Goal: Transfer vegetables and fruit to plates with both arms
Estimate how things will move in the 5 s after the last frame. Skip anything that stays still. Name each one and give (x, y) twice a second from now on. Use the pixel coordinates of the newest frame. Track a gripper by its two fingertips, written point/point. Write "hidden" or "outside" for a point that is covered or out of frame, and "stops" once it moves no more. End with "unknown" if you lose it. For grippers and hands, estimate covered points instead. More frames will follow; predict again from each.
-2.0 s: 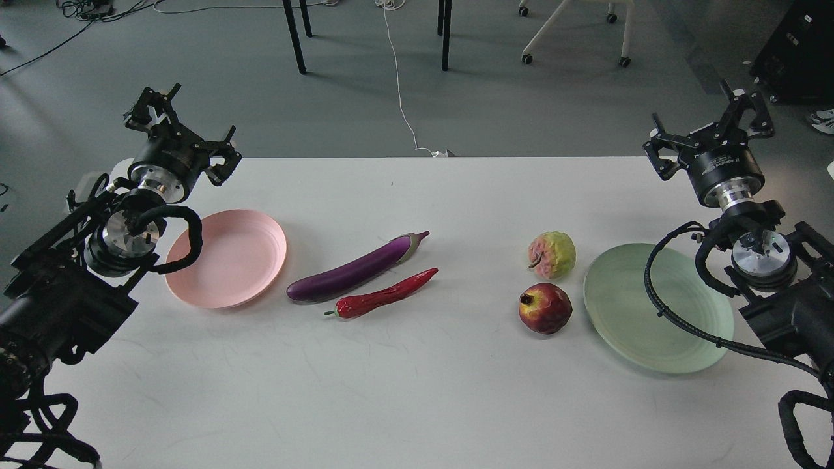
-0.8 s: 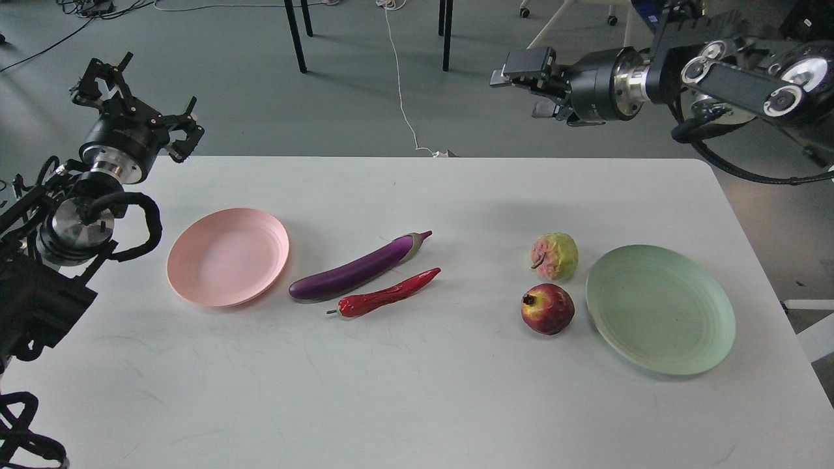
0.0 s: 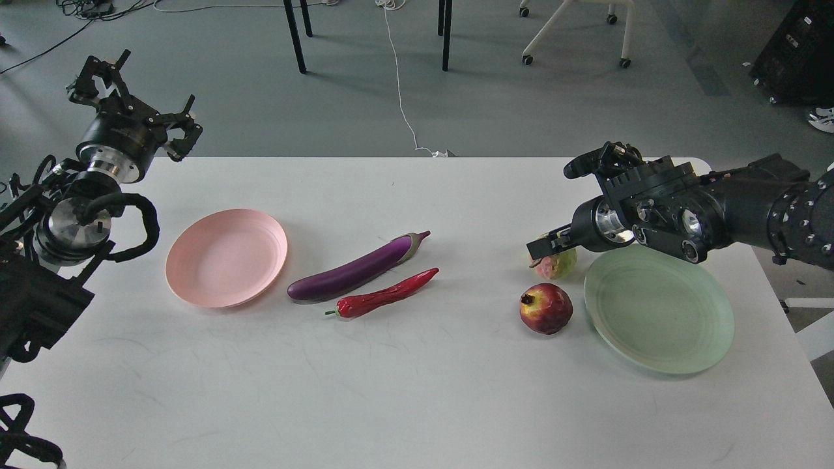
green-pink round fruit: (551, 254) (564, 218) (620, 250) (662, 270) stops
dark red pomegranate: (546, 309) (546, 309) (546, 309) (546, 309) (546, 309) (545, 309) (543, 308) (593, 279) (662, 324) (654, 327) (649, 324)
robot's left gripper: (129, 55)/(190, 95) (119, 54)/(180, 95) (111, 55)/(172, 96) (114, 54)/(175, 96) (109, 53)/(171, 95) (95, 62)/(157, 104) (78, 59)/(142, 101) (70, 55)/(135, 98) (73, 57)/(137, 100) (76, 37)/(136, 89) (252, 65)/(252, 114)
robot's right gripper: (533, 254)/(569, 241) (547, 219)/(569, 213) (647, 257)/(677, 250) (637, 266)/(683, 256) (531, 253)/(572, 238) (513, 306)/(552, 289) (514, 314)/(536, 304) (579, 286)/(604, 276) (633, 326)/(677, 313) (608, 193)/(650, 195) (585, 28)/(593, 77)

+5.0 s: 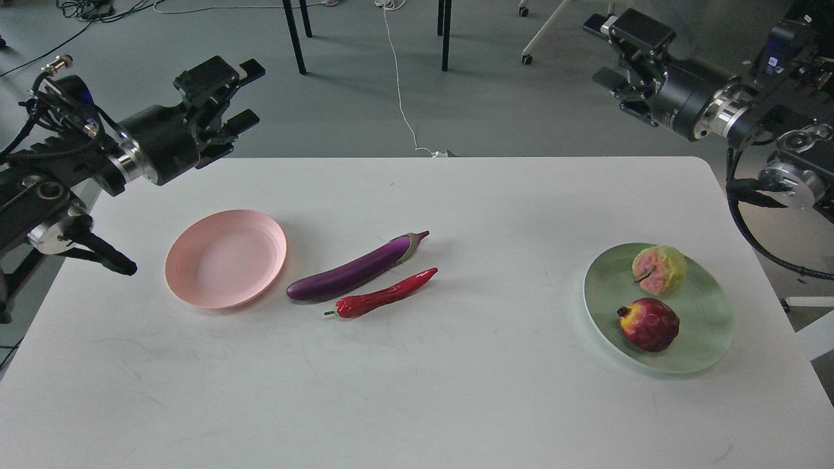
purple eggplant: (358, 270) (358, 270) (358, 270) (360, 271) (361, 272) (340, 243) (267, 224) (234, 251) stops
red chili pepper: (383, 296) (383, 296) (383, 296) (383, 296) (383, 296) (383, 296) (383, 296) (383, 296) (383, 296) (379, 292) (305, 228)
robot's left gripper: (256, 67)/(254, 115) (377, 194)/(340, 189) (394, 255)/(374, 235) (381, 268)/(367, 253) (380, 272)/(374, 265) (375, 250)/(370, 246) (260, 218)/(249, 215) (267, 226)/(233, 217) (412, 261)/(393, 228) (374, 310)/(369, 300) (326, 244)/(322, 241)
robot's right gripper: (588, 22)/(595, 72) outside/(727, 10) (798, 68)/(724, 99) (798, 68)/(724, 98) (798, 68)/(724, 98) (801, 65)/(726, 96) (807, 62)/(731, 94) (804, 62)/(729, 94) (809, 64)/(733, 95) (822, 64)/(745, 96) (827, 64)/(749, 96)

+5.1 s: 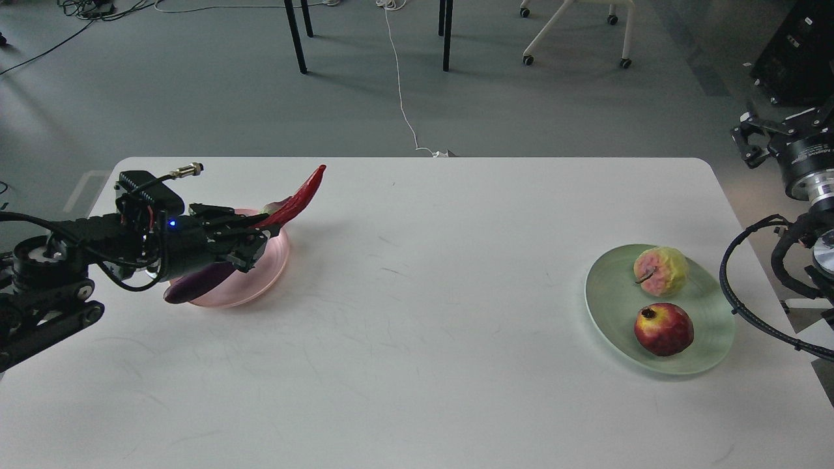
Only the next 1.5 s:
red chili pepper: (284, 210) (228, 222) (224, 240) (224, 240)
robot's left gripper: (281, 232)/(277, 229) (217, 248)/(182, 232) (209, 147)/(169, 154) outside/(212, 39)
robot's right gripper: (832, 63)/(754, 95) (827, 63)/(749, 95) (833, 59)/(755, 91) outside/(769, 60)

